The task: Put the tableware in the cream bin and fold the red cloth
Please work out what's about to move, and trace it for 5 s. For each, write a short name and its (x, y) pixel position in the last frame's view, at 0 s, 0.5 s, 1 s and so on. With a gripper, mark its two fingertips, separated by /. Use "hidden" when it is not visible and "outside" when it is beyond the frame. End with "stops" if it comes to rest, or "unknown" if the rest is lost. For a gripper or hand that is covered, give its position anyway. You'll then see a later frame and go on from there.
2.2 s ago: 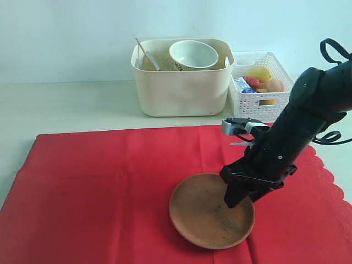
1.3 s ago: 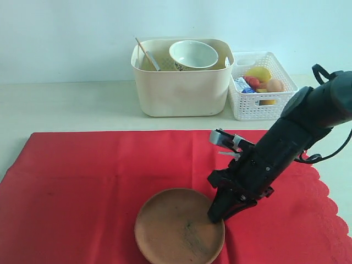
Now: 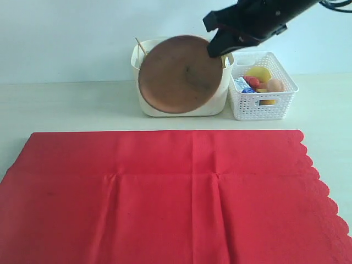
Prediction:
brown round plate: (180, 74) (172, 33) (169, 50) (166, 71) (166, 75) stops
wooden chopsticks: (147, 54) (147, 54) (147, 54) (158, 49) stops
robot's right gripper: (208, 51)/(212, 51) (196, 17)/(199, 17) (191, 35)/(194, 35) (197, 29)/(214, 27) (229, 23)/(229, 23) (261, 39)/(261, 39) (333, 90)/(333, 90) outside outside stops

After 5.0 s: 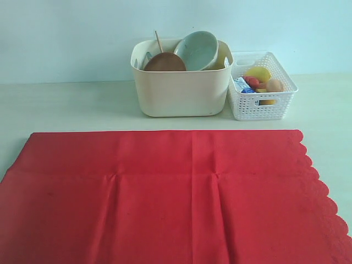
robot's left gripper: outside outside outside outside outside outside outside/(3, 168) (4, 185)/(33, 170) (18, 189)/(44, 173) (37, 193)/(55, 176) (60, 192)/(76, 181)

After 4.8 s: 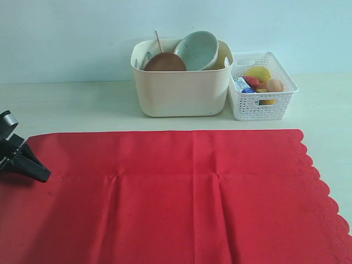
red scalloped cloth: (171, 201) (176, 201) (158, 196) (146, 191) (140, 187) (164, 190) (188, 192) (207, 196) (215, 200) stops
robot's left gripper: (47, 193)/(63, 180) (75, 185)/(82, 180) (63, 169)/(64, 168) (39, 129)/(40, 128) (81, 114)/(82, 113) (109, 105)/(110, 105) (172, 88)/(174, 87) (231, 133)/(233, 132) (284, 176)/(316, 204) (237, 169)/(253, 209) (241, 167)/(256, 210)
robot's right gripper: outside outside outside outside (308, 172)/(309, 172) (271, 178)/(271, 178) (267, 191)/(267, 191) (266, 190)/(267, 190) outside (329, 126)/(329, 126) (298, 142)/(313, 137)

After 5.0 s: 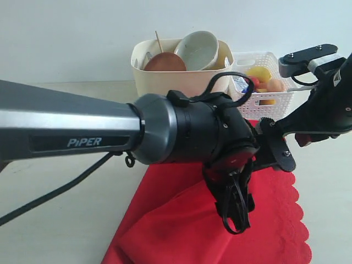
red scalloped cloth: (216, 200) (216, 200) (216, 200) (216, 200) (216, 200) (216, 199) (219, 198) (223, 197) (226, 196) stops
robot's left gripper: (243, 170)/(258, 213) (252, 160)/(269, 212) (229, 132)/(251, 191) (138, 121)/(168, 164) (76, 107)/(115, 134) (67, 95)/(109, 119) (80, 101)/(121, 122) (128, 116)/(163, 133) (156, 154)/(177, 168) (177, 191)/(195, 207) (177, 197)/(197, 213)
robot's right gripper: (296, 142)/(314, 136) (296, 139)/(334, 125) (286, 135)/(325, 122) (229, 128)/(260, 121) (186, 150)/(214, 132) (216, 121)/(218, 120) (263, 110)/(265, 110) (275, 113)/(309, 105) (220, 121)/(229, 120) (229, 172)/(236, 170) (261, 200)/(263, 199)

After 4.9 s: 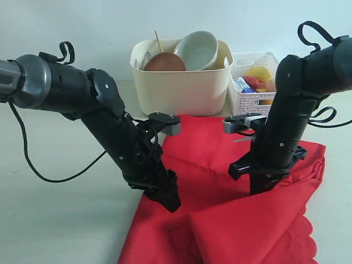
red scalloped cloth: (227, 196) (231, 197) (233, 197) (233, 197) (229, 197) (266, 192) (305, 187) (325, 174) (327, 155) (330, 135) (331, 130)
robot's left gripper: (178, 197)/(197, 213) (163, 198)/(185, 213) (149, 184)/(177, 203) (137, 155)/(174, 172) (126, 61)/(170, 78) (66, 1)/(121, 24) outside stops
robot's right gripper: (253, 196)/(256, 196) (315, 226)/(317, 225) (315, 206)/outside (300, 187)/(344, 192) (282, 178)/(312, 182) (312, 174)/(313, 174) outside outside outside outside outside

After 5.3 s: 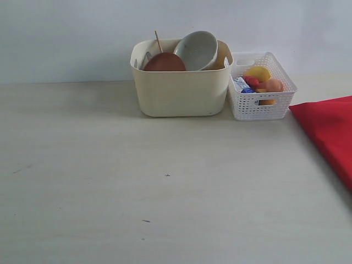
red scalloped cloth: (331, 130) (329, 126) (328, 122) (327, 118) (326, 112) stops
robot's right gripper: outside outside outside (336, 103)/(336, 103) (334, 96)/(335, 96) (351, 60)/(351, 60) outside outside outside outside outside

